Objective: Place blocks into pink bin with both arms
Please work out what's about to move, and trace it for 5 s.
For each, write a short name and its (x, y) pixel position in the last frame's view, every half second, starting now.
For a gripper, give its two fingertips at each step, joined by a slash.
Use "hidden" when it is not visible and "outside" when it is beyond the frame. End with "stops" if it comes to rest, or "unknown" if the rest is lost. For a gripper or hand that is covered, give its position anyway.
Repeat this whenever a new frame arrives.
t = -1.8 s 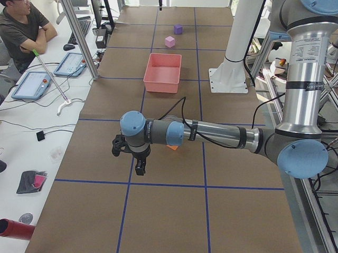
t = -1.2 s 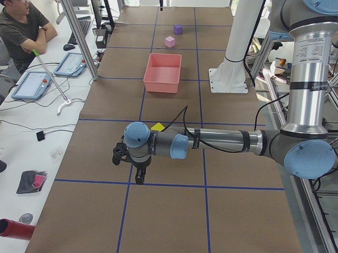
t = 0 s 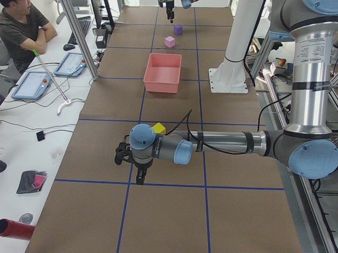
purple block: (178, 30) (178, 30) (177, 30) (175, 30) (173, 30) (164, 38) (157, 48) (163, 59) (164, 64) (163, 67) (162, 70)
robot's left gripper: (142, 180)/(146, 162) (142, 180)/(146, 162) (142, 180)/(146, 162) (142, 180)/(146, 162) (139, 174)/(143, 156) (138, 149)/(142, 134) (140, 145)/(143, 130) (143, 145)/(146, 130) (158, 140)/(163, 127) (168, 143)/(173, 131) (171, 146)/(176, 135)
robot's right gripper: (172, 23)/(169, 20) (178, 27)/(174, 23) (180, 29)/(176, 25) (181, 30)/(178, 28) (177, 31)/(175, 28) (161, 37)/(161, 34) (157, 49)/(158, 46) (164, 60)/(164, 56) (166, 64)/(167, 59) (163, 61)/(164, 55) (160, 56)/(161, 51)

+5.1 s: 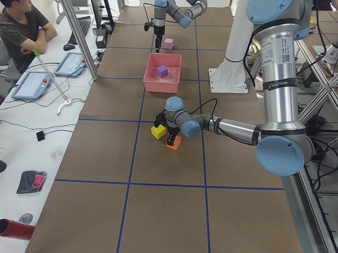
pink block: (168, 44) (168, 44) (168, 44) (168, 44) hidden hidden hidden hidden hidden (172, 63) (172, 65)
orange block: (173, 142) (167, 118) (162, 93) (158, 74) (163, 72) (166, 78) (169, 82) stops
robot's left gripper: (171, 146)/(176, 135) (174, 138)/(177, 130) (164, 103)/(165, 94) (158, 76)/(158, 69) (163, 73)/(163, 66) (169, 76)/(169, 70) (169, 79)/(168, 69) (162, 84)/(164, 73) (155, 103)/(161, 94) (151, 118)/(160, 110) (148, 130)/(158, 122)
robot's right gripper: (158, 54)/(160, 49) (158, 40)/(159, 35) (164, 38)/(165, 33) (165, 41)/(167, 35) (167, 43)/(170, 38) (168, 45)/(171, 41) (162, 42)/(164, 39) (155, 43)/(158, 41) (166, 60)/(168, 57) (171, 64)/(173, 60) (171, 63)/(173, 58)

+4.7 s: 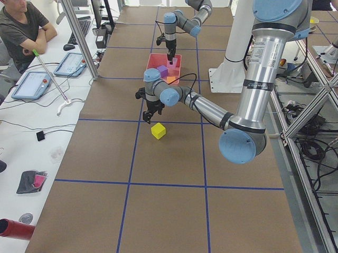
pink block: (172, 63) (172, 66) (172, 69) (172, 70) (172, 70) hidden hidden (172, 70) stops
yellow block: (158, 131) (158, 131) (158, 131) (158, 131) (157, 131) (156, 106) (155, 77) (158, 73) (157, 75) (154, 77) hidden
robot's left gripper: (149, 124)/(159, 116) (149, 132)/(158, 123) (152, 133)/(161, 123) (153, 133)/(162, 123) (153, 135)/(161, 126) (155, 113)/(159, 106) (154, 77)/(155, 69) (158, 76)/(159, 69) (157, 78)/(158, 71) (153, 79)/(155, 68) (154, 102)/(159, 91)
robot's right gripper: (172, 65)/(174, 61) (167, 56)/(170, 51) (158, 36)/(163, 34) (157, 34)/(162, 32) (155, 28)/(160, 26) (156, 27)/(160, 24) (157, 28)/(160, 25) (157, 29)/(160, 25) (157, 29)/(160, 25) (156, 27)/(159, 23) (158, 20)/(160, 16)

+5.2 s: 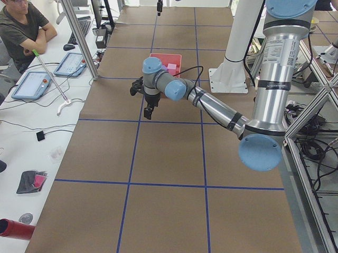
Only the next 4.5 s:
robot's left gripper: (148, 121)/(155, 109) (136, 167)/(144, 150) (137, 183)/(144, 164) (136, 183)/(142, 165) (133, 182)/(138, 164) (133, 185)/(138, 166) (134, 186)/(138, 167) (134, 185)/(138, 166) stops
robot's right gripper: (160, 16)/(162, 12) (162, 11)/(163, 7) (164, 11)/(165, 7) (166, 11)/(166, 7) (167, 12)/(167, 8) stops

